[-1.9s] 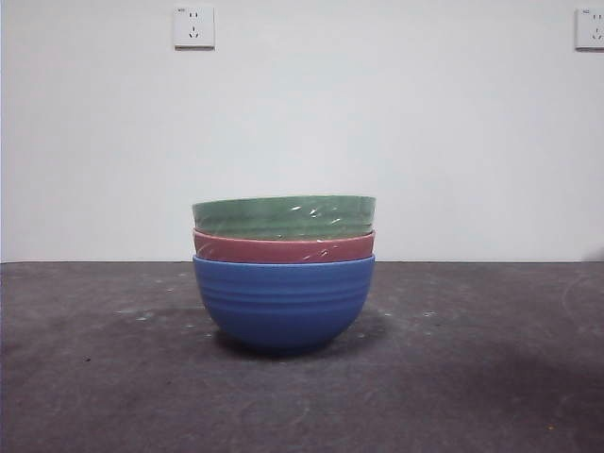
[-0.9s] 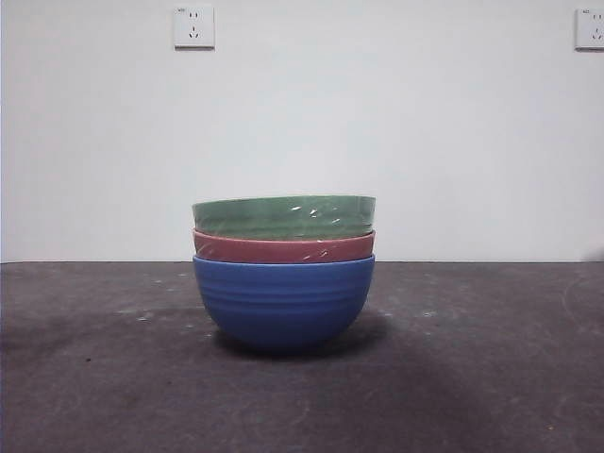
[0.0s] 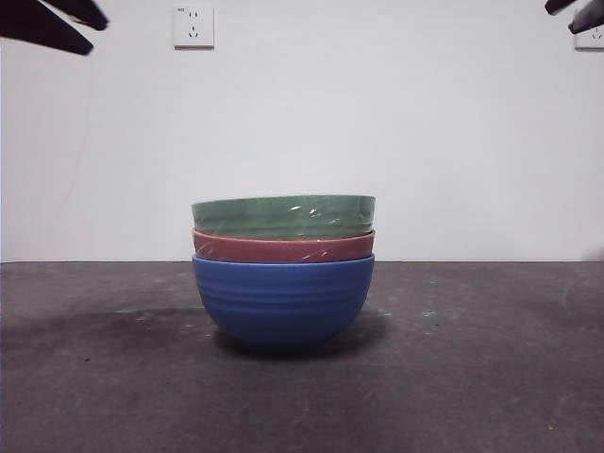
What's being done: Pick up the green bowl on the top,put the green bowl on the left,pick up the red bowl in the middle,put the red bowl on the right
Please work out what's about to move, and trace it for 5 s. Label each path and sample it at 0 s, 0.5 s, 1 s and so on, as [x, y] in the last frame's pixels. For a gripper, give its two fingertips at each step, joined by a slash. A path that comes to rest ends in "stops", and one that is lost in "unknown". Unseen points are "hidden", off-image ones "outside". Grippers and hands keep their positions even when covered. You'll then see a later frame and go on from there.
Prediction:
green bowl: [284, 247] [284, 247] [284, 247] [282, 235] [264, 147] [81, 83] [57, 245] [75, 317] stops
left gripper: [106, 25]/[91, 50] [209, 38]/[175, 87] [265, 147]/[243, 166] [299, 202]/[284, 202] [289, 105]/[276, 105] [109, 34]/[92, 35] [100, 202]/[81, 202] [107, 308]/[72, 296] [97, 64]/[34, 81] outside outside
right gripper: [548, 11]/[571, 30] [541, 14]/[574, 42] [540, 17]/[573, 44] [540, 19]/[573, 46] [540, 19]/[573, 46] [540, 19]/[573, 46] [540, 19]/[573, 46] [539, 19]/[571, 46] [369, 5]/[395, 42] [228, 156]/[263, 171] [220, 237]/[237, 236]

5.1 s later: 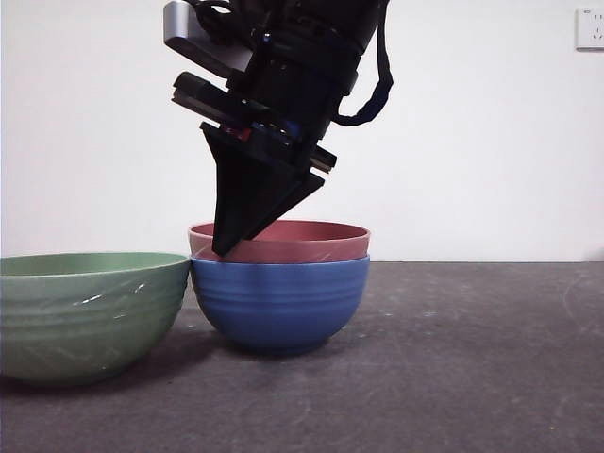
red bowl: [278, 273] [301, 189] [566, 104] [505, 286] [479, 313] stops
right gripper: [219, 253]/[231, 249] [245, 148]/[254, 145] [504, 70]/[513, 67] [427, 242]/[436, 237] [374, 173]/[428, 176] outside outside outside outside outside outside

